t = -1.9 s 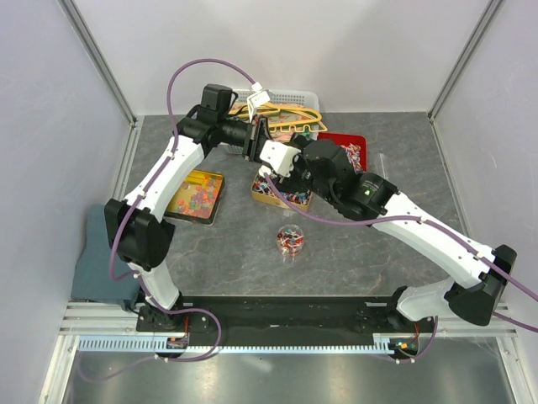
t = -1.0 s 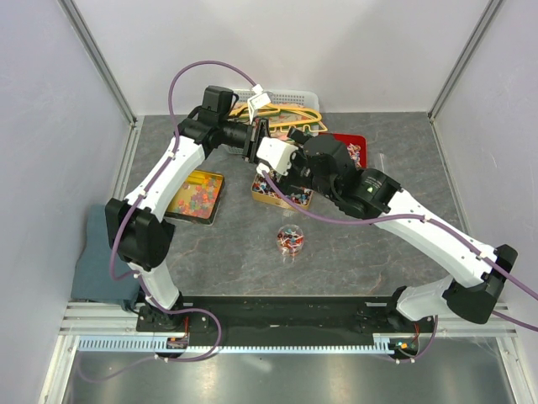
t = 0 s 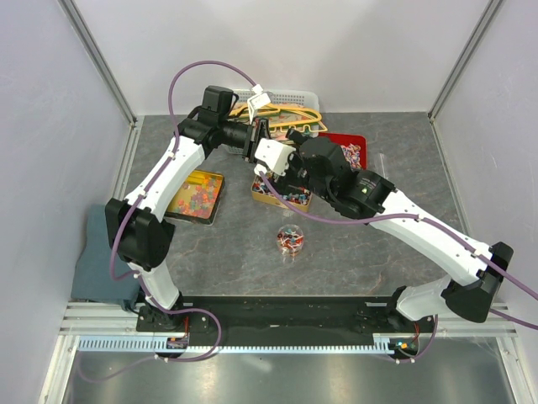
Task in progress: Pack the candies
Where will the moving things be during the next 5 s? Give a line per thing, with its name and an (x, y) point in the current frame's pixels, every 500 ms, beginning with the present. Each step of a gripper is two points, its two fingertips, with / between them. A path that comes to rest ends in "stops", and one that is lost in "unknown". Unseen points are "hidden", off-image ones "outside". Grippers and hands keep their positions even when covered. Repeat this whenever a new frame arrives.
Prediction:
clear candy jar: (290, 242) (290, 242) (290, 242) (290, 242) (290, 242) (291, 242) (298, 243) stops
gold jar lid: hidden hidden hidden hidden (296, 193) (299, 196) (306, 216) (305, 225) (303, 232) stops
robot's left gripper: (287, 166)/(287, 167) (287, 164)/(287, 166) (252, 146)/(259, 156) (260, 223)/(266, 246) (272, 222)/(279, 249) (277, 240)/(283, 267) (289, 233)/(296, 260) (294, 234)/(301, 260) (297, 236)/(303, 262) (296, 235)/(303, 261) (293, 231)/(301, 255)
robot's right gripper: (281, 174)/(295, 142) (282, 171)/(295, 143) (288, 175)/(301, 148) (298, 185)/(310, 159) (295, 204)/(303, 179) (297, 207)/(305, 181) (308, 229)/(313, 206) (307, 241)/(310, 219) (301, 244)/(305, 223) stops

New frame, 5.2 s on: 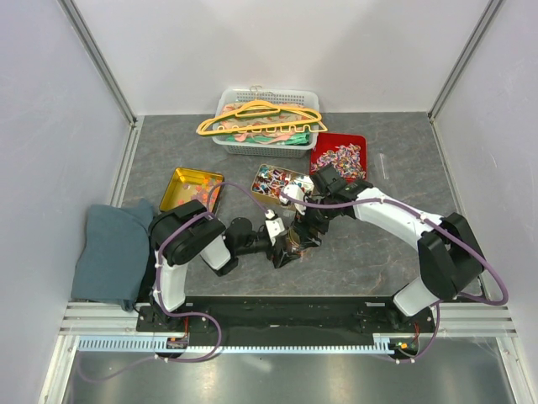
gold jar lid: (300, 235) (296, 236) (293, 237) (292, 237) (291, 238) (288, 238) stops
robot's right gripper: (301, 246)/(305, 225) (294, 246)/(299, 225) (290, 245)/(296, 223) (290, 245)/(296, 222) (291, 248)/(297, 225) (293, 251)/(297, 227) (295, 251)/(299, 227) (297, 236)/(305, 213) (296, 235)/(305, 213) (292, 236)/(301, 214) (289, 236)/(298, 214)

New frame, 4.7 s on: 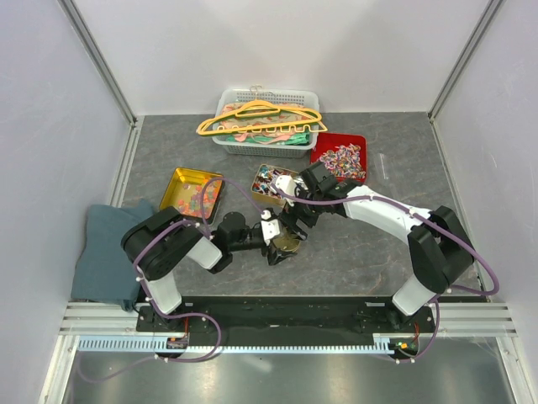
clear candy jar: (287, 244) (287, 245) (287, 244) (290, 242) (294, 240) (299, 238) (300, 237) (300, 237) (301, 236) (299, 234) (295, 231)
gold jar lid: (287, 239) (287, 241) (287, 240) (290, 238) (295, 235) (299, 232) (300, 231) (300, 231) (301, 231) (299, 228) (296, 225)
robot's left gripper: (291, 226)/(297, 253) (286, 232)/(290, 258) (282, 231)/(287, 256) (284, 231)/(288, 254) (298, 223)/(301, 247) (292, 222)/(297, 247) (289, 223)/(294, 248) (290, 225)/(295, 250) (295, 225)/(299, 250) (295, 222)/(301, 245) (292, 218)/(301, 240)
robot's right gripper: (289, 237)/(298, 215) (289, 235)/(299, 212) (289, 233)/(299, 211) (289, 233)/(299, 211) (300, 225)/(311, 202) (301, 233)/(310, 211) (298, 236)/(308, 214) (296, 231)/(305, 214) (304, 231)/(311, 217) stops

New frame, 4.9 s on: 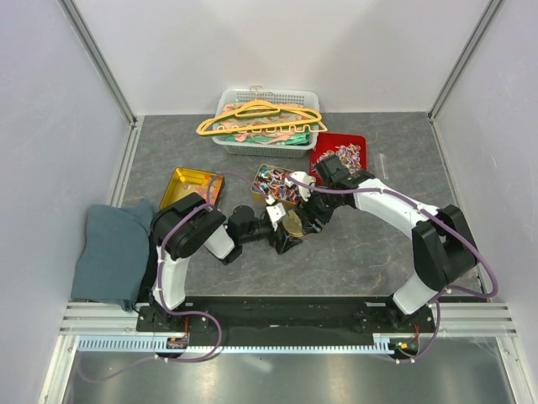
robot's left gripper: (292, 218)/(302, 240) (297, 225)/(304, 249) stops
robot's right gripper: (303, 232)/(310, 218) (298, 221)/(305, 206) (300, 220)/(305, 212) (304, 224)/(306, 220) (312, 229)/(314, 226) (310, 222)/(313, 217) (300, 217)/(302, 212) (297, 218)/(299, 213) (303, 223)/(305, 218) (312, 230)/(314, 226) (309, 222)/(311, 217)

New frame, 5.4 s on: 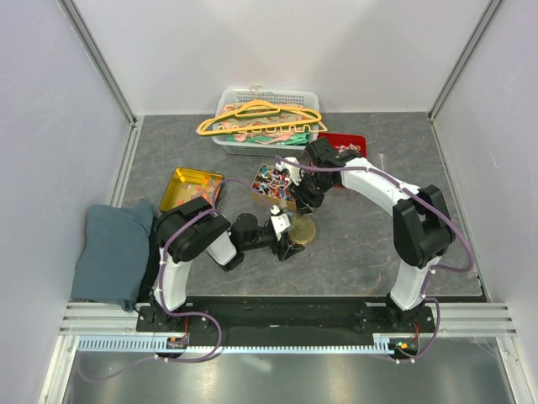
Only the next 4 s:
robot's left gripper: (297, 225)/(304, 247) (297, 225)/(305, 246) (297, 225)/(305, 247) (299, 227)/(305, 249) (299, 229)/(306, 250) (292, 225)/(300, 249) (282, 228)/(290, 254) (277, 219)/(284, 245) (212, 140)/(237, 157)
robot's right gripper: (298, 215)/(300, 210) (293, 218)/(295, 213) (298, 219)/(299, 216) (305, 222)/(306, 220) (311, 227)/(312, 224) (319, 226)/(326, 213) (323, 211)/(338, 190) (329, 194)/(349, 175) (362, 152)/(394, 139)

